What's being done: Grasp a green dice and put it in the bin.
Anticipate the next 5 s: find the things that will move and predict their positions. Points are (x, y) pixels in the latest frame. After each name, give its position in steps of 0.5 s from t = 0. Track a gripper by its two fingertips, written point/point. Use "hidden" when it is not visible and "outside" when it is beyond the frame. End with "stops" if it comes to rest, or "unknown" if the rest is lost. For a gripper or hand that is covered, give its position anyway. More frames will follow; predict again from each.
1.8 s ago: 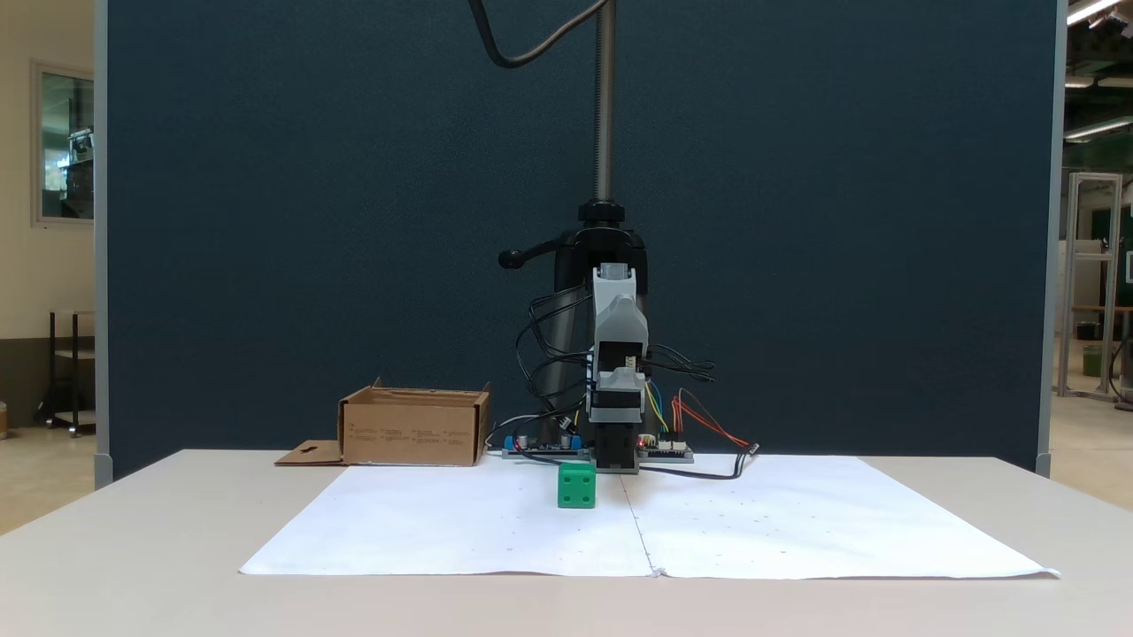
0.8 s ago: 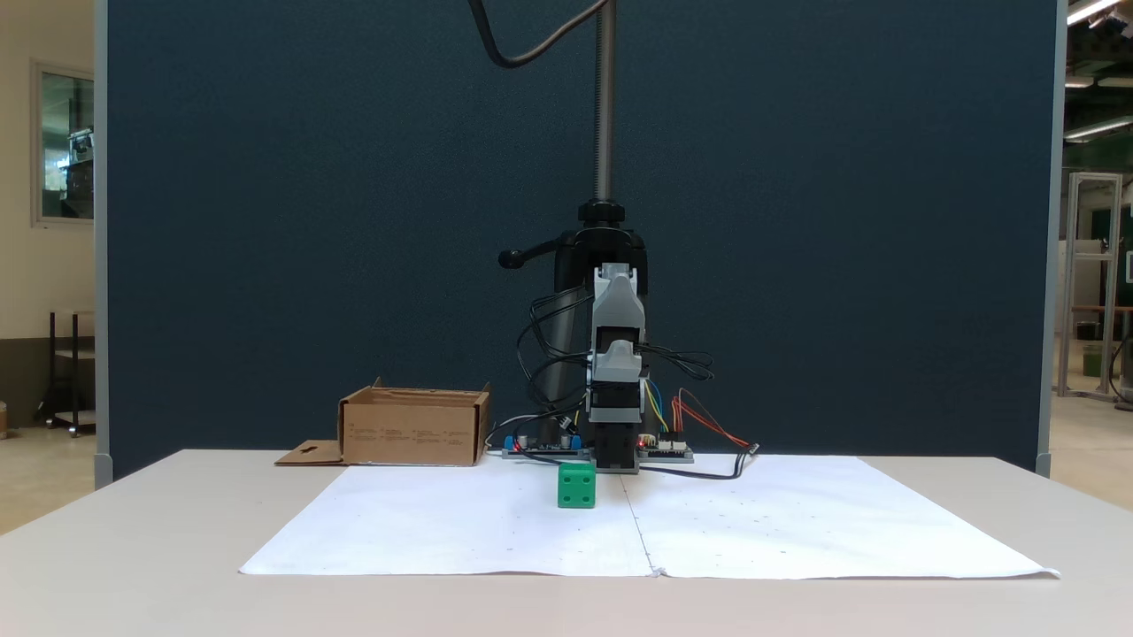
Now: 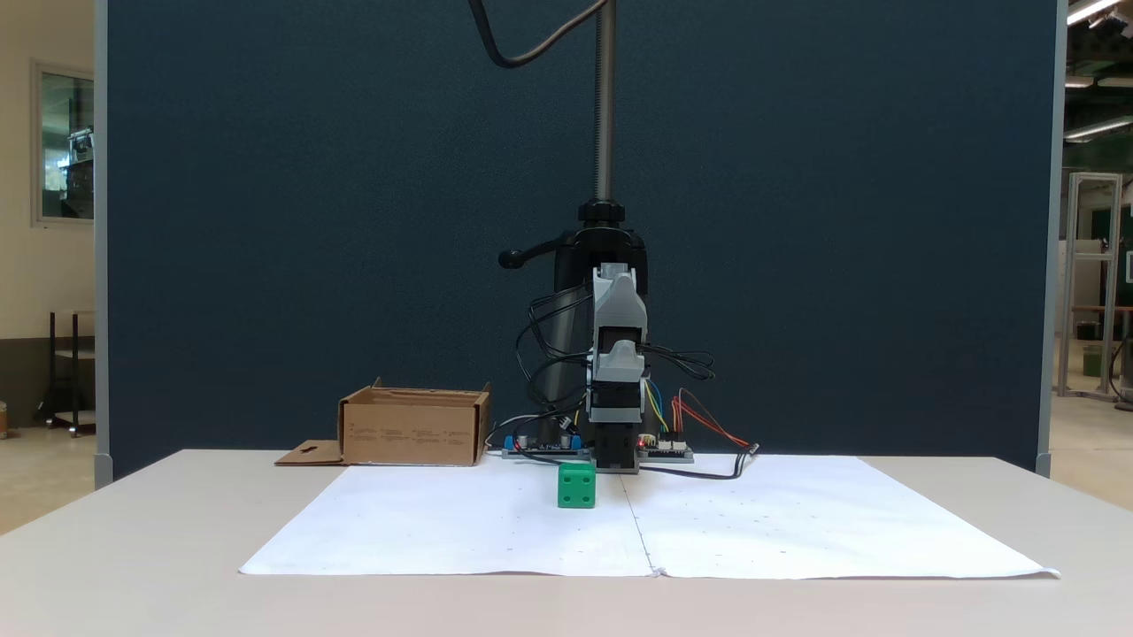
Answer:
grey robot gripper: (623, 276)/(621, 343) (623, 276)/(621, 343) (623, 276)/(621, 343) (625, 305)/(622, 357) (627, 334)/(623, 372) (628, 363)/(623, 386) (618, 370)/(617, 388) (605, 376)/(607, 389) (591, 379)/(594, 389) (582, 387)/(586, 393) (590, 405)/(593, 408)

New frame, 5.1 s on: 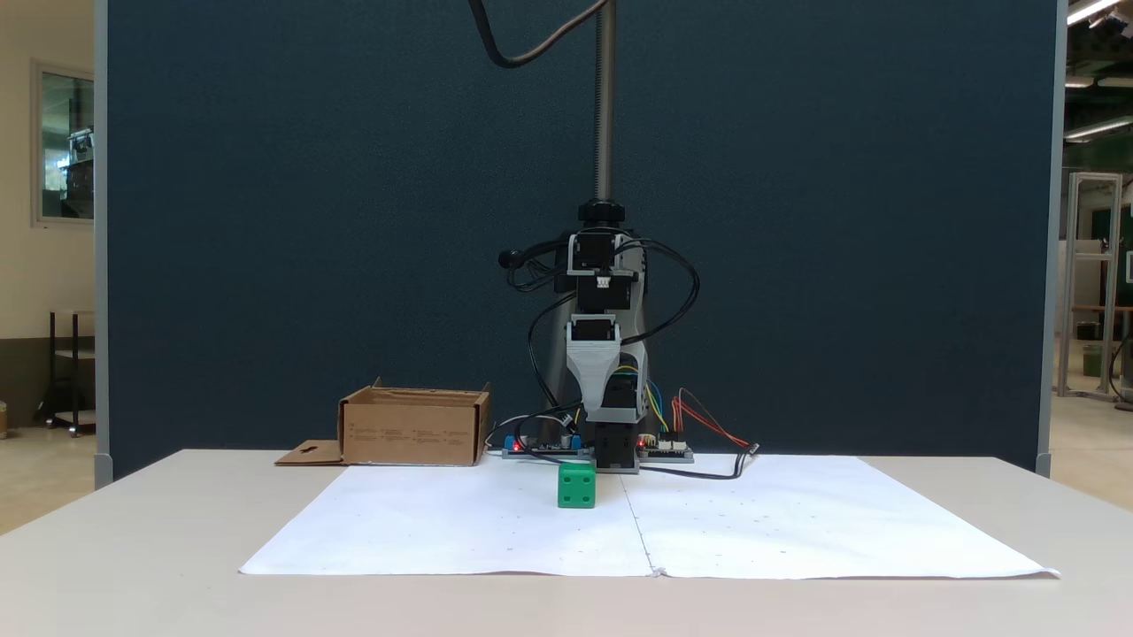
grey robot gripper: (591, 409)/(595, 410) (586, 423)/(588, 421) (581, 437)/(584, 435) (582, 450)/(585, 447) (581, 455)/(586, 451) (580, 464)/(585, 461) (579, 480)/(583, 477) (573, 495)/(579, 488) (568, 503)/(577, 493) stops

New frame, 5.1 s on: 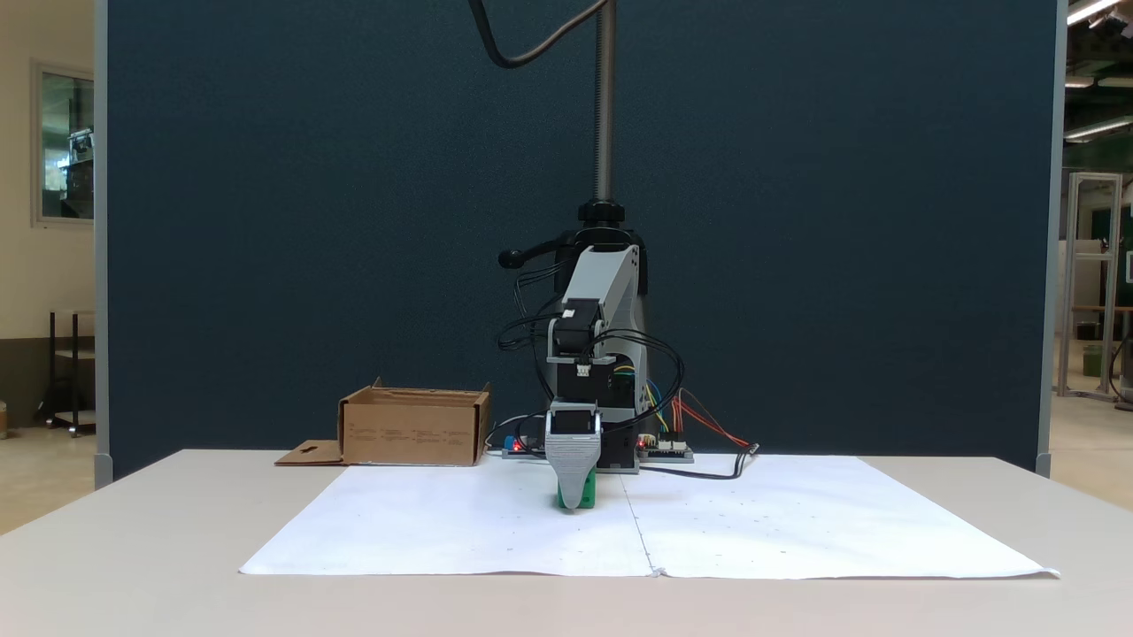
green dice: (575, 485) (575, 485) (575, 485) (576, 474) (577, 421) (528, 374) (443, 349) (426, 364) hidden hidden hidden
grey robot gripper: (570, 510)/(579, 497) (570, 511)/(579, 497) (568, 508)/(577, 497) (568, 497)/(577, 488) (565, 444)/(577, 440) (505, 391)/(529, 393) (414, 356)/(455, 368) (402, 370)/(444, 378) (388, 383)/(438, 391) (366, 345)/(417, 374) (431, 266)/(467, 327)

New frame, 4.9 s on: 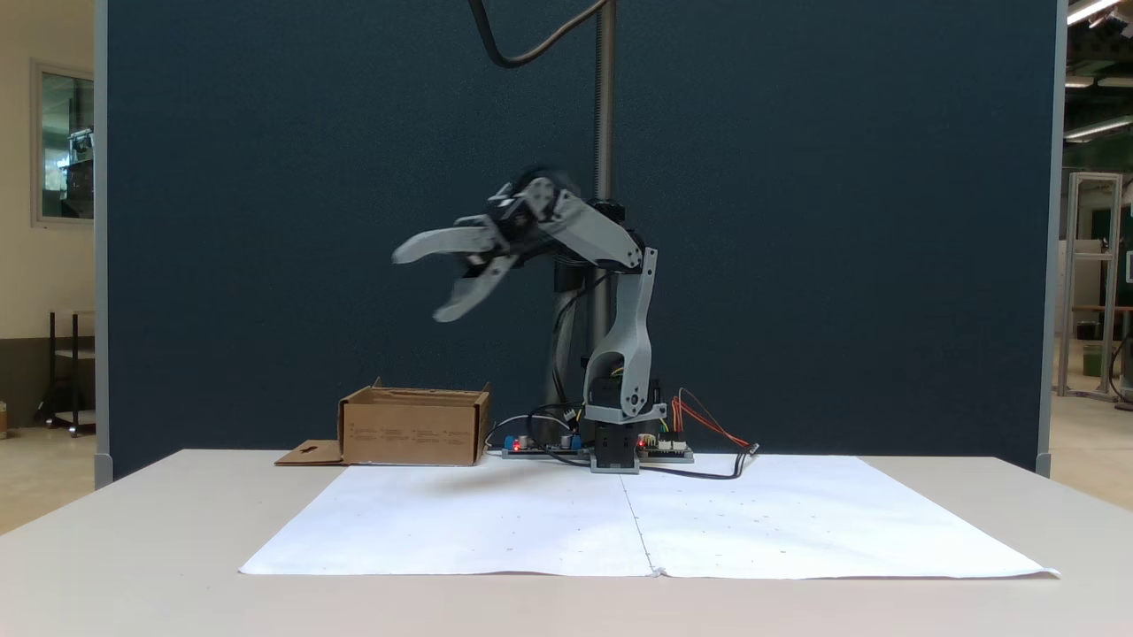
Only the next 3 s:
grey robot gripper: (395, 258)/(437, 318) (575, 299)/(584, 363) (615, 388)/(616, 441) (630, 418)/(628, 472) (630, 401)/(628, 460) (628, 344)/(627, 409) (627, 287)/(625, 357)

